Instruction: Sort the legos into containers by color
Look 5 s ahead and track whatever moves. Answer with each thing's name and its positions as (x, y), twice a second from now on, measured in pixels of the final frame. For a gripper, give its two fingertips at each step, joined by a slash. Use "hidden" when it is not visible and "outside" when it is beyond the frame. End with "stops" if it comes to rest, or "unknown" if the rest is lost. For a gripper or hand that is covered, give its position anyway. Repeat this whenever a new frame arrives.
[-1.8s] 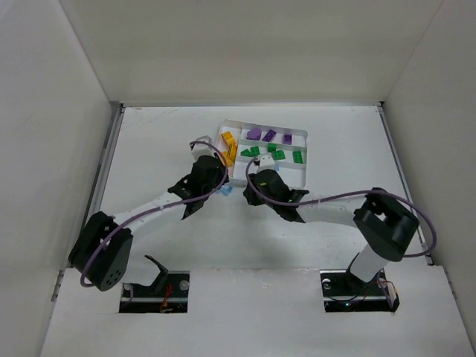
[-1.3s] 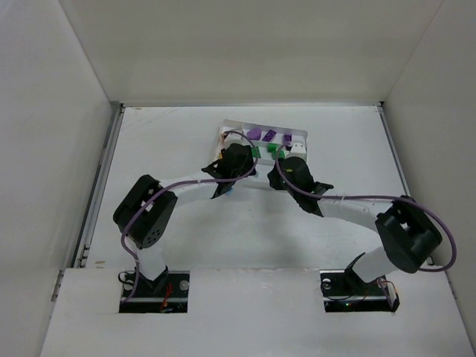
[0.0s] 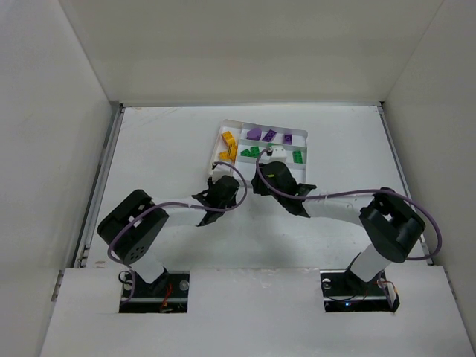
small light blue lego: hidden (228, 188) hidden hidden hidden hidden (269, 172) hidden hidden hidden hidden
small light blue lego: hidden (222, 187) (222, 187) hidden (222, 187) hidden hidden (257, 171) stops
robot's left gripper: (222, 194)/(231, 194) (223, 192)/(228, 192) (207, 190)/(212, 189) (202, 192)/(207, 190) (204, 194)/(209, 193) (233, 175)/(238, 175) (245, 165)/(255, 164) (217, 186)/(225, 186) (219, 184)/(227, 184) (221, 183)/(227, 183) (216, 171)/(221, 171)
robot's right gripper: (252, 181)/(259, 181) (254, 185)/(259, 185) (234, 194)/(244, 191) (224, 191)/(231, 189) (234, 194)/(237, 193) (264, 170)/(274, 170) (270, 177)/(277, 177) (258, 186)/(265, 185) (255, 187)/(262, 186) (254, 184)/(261, 183) (246, 191)/(254, 190)

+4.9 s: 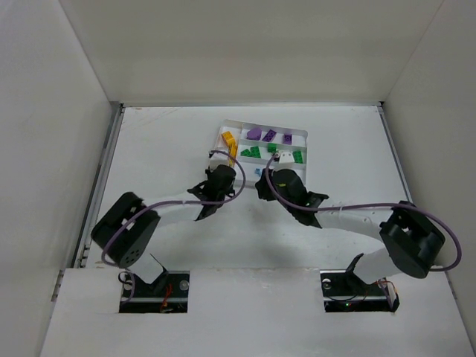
robot's left gripper: (223, 179)/(227, 179) (194, 185)/(198, 184) (182, 187)/(186, 185) (180, 192)/(184, 189) (210, 184)/(214, 183) (210, 180)/(214, 178) (206, 179)/(211, 177) (206, 179)/(210, 178) (206, 179)/(210, 178) (207, 180)/(212, 179) (217, 181)/(221, 180)
robot's right gripper: (256, 184)/(263, 183) (214, 193)/(226, 190) (213, 192)/(221, 190) (228, 199)/(231, 198) (258, 188)/(260, 188) (234, 222)/(245, 217) (237, 217)/(242, 215) (239, 217)/(246, 214) (240, 217)/(247, 214) (243, 215)/(245, 215) (250, 200)/(258, 199)

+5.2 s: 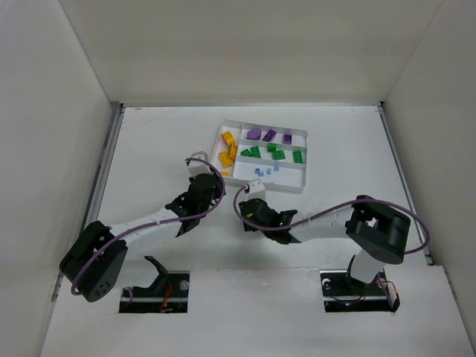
larger light blue lego brick: hidden hidden hidden (246, 202) hidden hidden hidden hidden (271, 170) stops
robot's left gripper: (217, 180)/(222, 179) (216, 178)/(220, 177) (215, 178)/(219, 176) (231, 174)/(235, 173) (227, 173)/(231, 172) (223, 174)/(227, 173) (221, 175)/(226, 174) (231, 175)/(235, 174) (248, 165)/(257, 165) (200, 171)/(227, 165) (157, 203)/(180, 187)
robot's right gripper: (244, 217)/(253, 214) (243, 217)/(246, 216) (247, 211)/(249, 210) (264, 181)/(268, 181) (244, 204)/(253, 201) (242, 202)/(248, 200) (248, 200)/(249, 199) (269, 175)/(271, 175) (277, 174)/(289, 175) (289, 183)/(312, 188) (311, 181)/(330, 192)

